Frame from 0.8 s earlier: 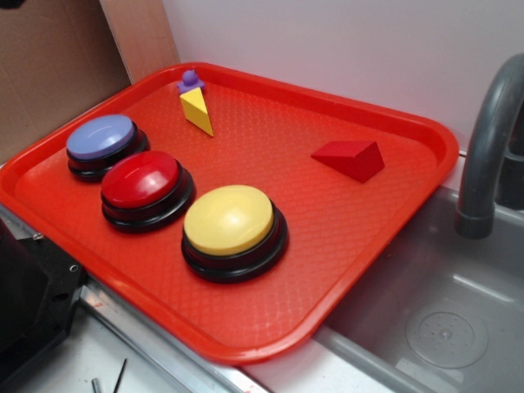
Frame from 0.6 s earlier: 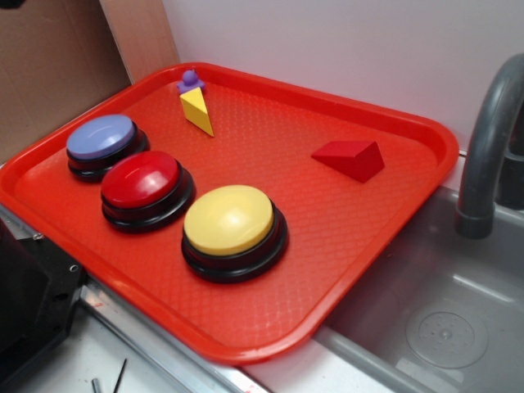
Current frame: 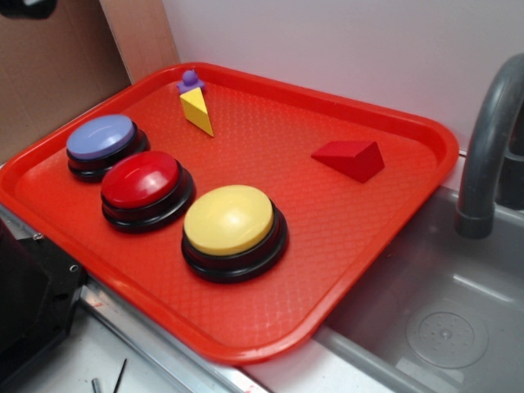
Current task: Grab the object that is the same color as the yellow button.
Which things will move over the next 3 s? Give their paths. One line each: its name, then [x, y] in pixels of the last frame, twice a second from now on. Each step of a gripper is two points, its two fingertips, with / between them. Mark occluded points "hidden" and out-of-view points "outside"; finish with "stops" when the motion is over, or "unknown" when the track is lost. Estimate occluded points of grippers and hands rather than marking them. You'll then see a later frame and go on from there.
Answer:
yellow wedge block: [196, 111] [196, 111] [196, 111] [196, 111] [196, 111] [201, 108] [207, 104]
robot's right gripper: outside/[43, 12] [65, 37]/[133, 19] [145, 68]/[208, 45] [182, 97]/[239, 79] [176, 114]/[228, 96] [189, 118]/[226, 104] [196, 118]/[224, 109]

